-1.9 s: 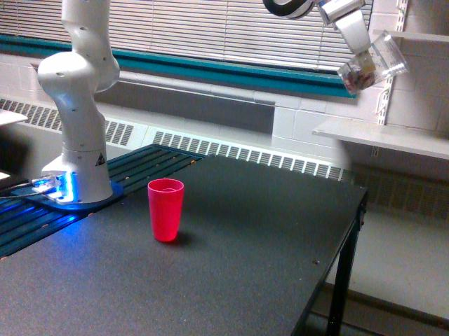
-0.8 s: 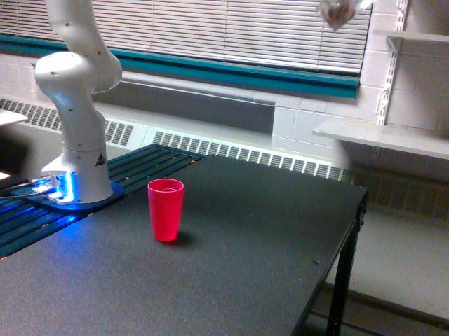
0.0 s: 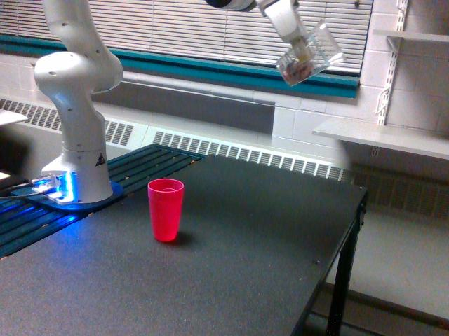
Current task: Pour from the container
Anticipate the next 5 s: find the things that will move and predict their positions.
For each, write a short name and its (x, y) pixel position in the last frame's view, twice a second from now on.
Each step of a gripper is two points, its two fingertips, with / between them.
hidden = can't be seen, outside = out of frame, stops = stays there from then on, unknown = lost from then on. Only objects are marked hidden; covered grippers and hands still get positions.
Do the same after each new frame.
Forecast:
clear plastic cup: (310, 55) (288, 74) (262, 97) (250, 105) (237, 113) (224, 120) (206, 125) (188, 130) (176, 133) (169, 135) (161, 139)
small colored beads: (298, 72) (274, 90) (248, 113) (235, 120) (221, 126) (208, 132) (191, 135) (172, 138) (160, 139) (153, 141) (144, 143)
gripper: (307, 65)/(307, 65) (284, 84)/(284, 84) (259, 108)/(259, 108) (242, 119)/(243, 119) (234, 124)/(235, 123) (221, 128)/(222, 128) (205, 132)/(206, 132) (187, 136)/(188, 135) (172, 137)/(173, 136) (166, 140)/(168, 139) (161, 143)/(162, 143)

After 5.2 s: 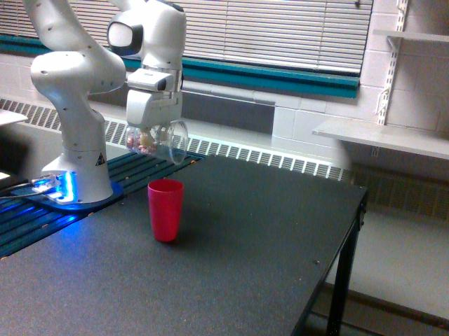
clear plastic cup: (157, 140) (151, 139) (147, 140) (144, 141) (142, 143) (141, 145) (140, 147) (139, 150) (139, 152) (138, 154) (139, 156)
small colored beads: (141, 144) (135, 142) (131, 142) (129, 142) (127, 143) (126, 145) (125, 147) (131, 154) (142, 163) (153, 172) hidden
gripper: (156, 145)/(157, 144) (149, 143)/(151, 143) (145, 143)/(147, 143) (144, 144)/(145, 144) (141, 146)/(143, 145) (139, 148)/(141, 148) (139, 150)/(141, 150) (135, 153)/(137, 152) (137, 156)/(138, 155) (138, 158)/(139, 157) (138, 159)/(140, 159)

